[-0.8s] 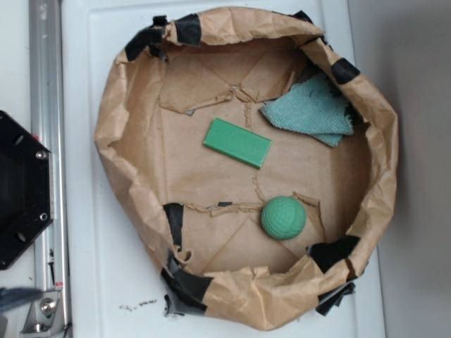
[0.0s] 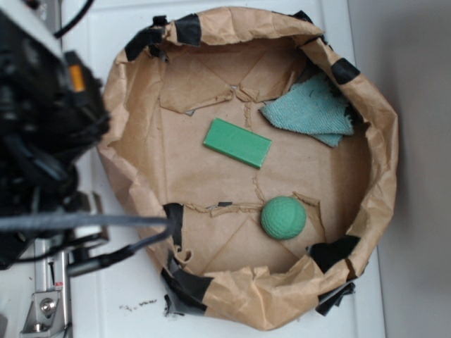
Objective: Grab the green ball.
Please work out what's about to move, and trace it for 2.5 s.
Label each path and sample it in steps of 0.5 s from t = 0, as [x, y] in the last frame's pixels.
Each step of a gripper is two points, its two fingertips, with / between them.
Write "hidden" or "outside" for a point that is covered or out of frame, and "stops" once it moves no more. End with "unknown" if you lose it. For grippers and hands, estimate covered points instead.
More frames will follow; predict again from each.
green dimpled ball: [283, 218] [283, 218] [283, 218] [283, 218] [279, 213] [248, 194]
black robot gripper: [88, 116]/[67, 208] [223, 113]/[202, 199] [275, 132]/[262, 213] [298, 158]/[295, 234] [287, 181]/[288, 231] [254, 170]/[256, 218]

